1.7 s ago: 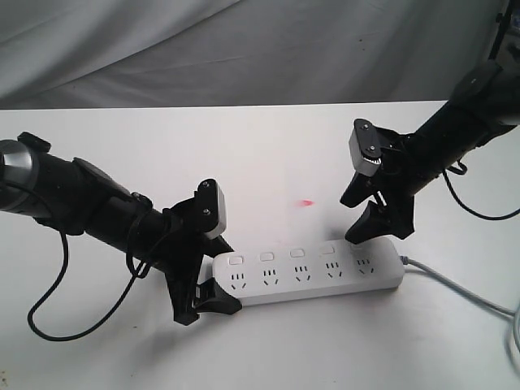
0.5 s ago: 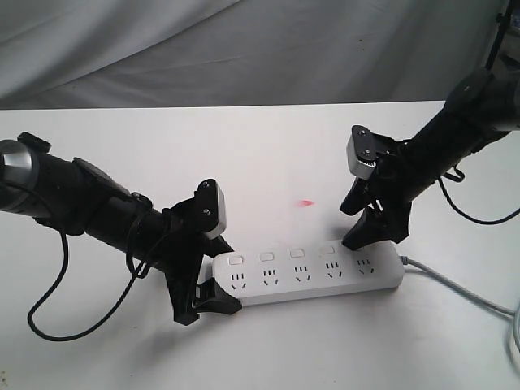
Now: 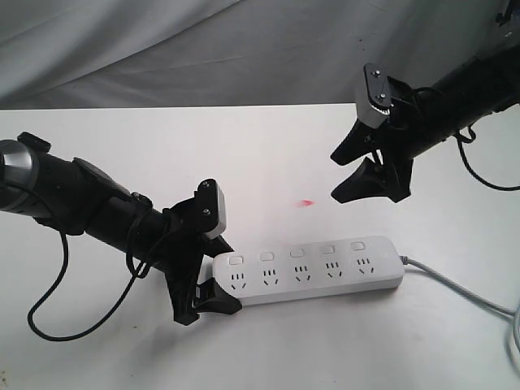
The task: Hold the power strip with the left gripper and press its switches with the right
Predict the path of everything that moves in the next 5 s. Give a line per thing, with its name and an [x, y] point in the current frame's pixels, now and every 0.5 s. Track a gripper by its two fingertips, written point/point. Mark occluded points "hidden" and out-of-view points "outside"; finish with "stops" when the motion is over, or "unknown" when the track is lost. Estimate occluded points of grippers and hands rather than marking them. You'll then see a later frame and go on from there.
right gripper: [333, 196]/[332, 158] [327, 178]/[325, 154] [321, 160]/[318, 149] [320, 135]/[317, 125] [322, 108]/[318, 97] [322, 108]/[318, 97] outside outside outside outside outside

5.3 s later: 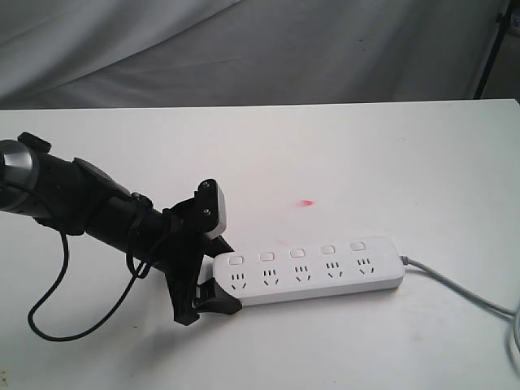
left gripper: [240, 306]/[234, 253] [240, 306]/[234, 253] [240, 306]/[234, 253] [240, 306]/[234, 253] [240, 306]/[234, 253] [240, 306]/[234, 253] [240, 306]/[234, 253] [247, 276]/[238, 229] [253, 245]/[242, 205] [255, 198]/[244, 170] [242, 127]/[243, 119]

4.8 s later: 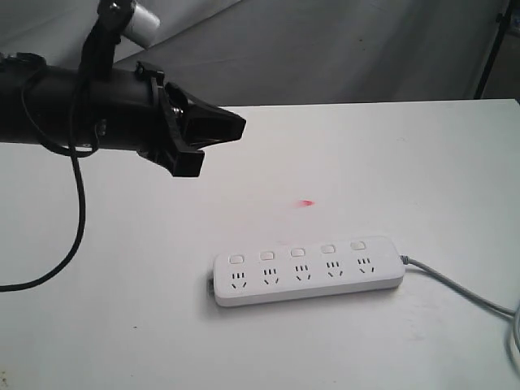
left gripper: [243, 130]/[244, 122] [241, 123]/[242, 114] [240, 118]/[240, 109] [227, 81]/[227, 71] outside outside outside outside outside outside outside

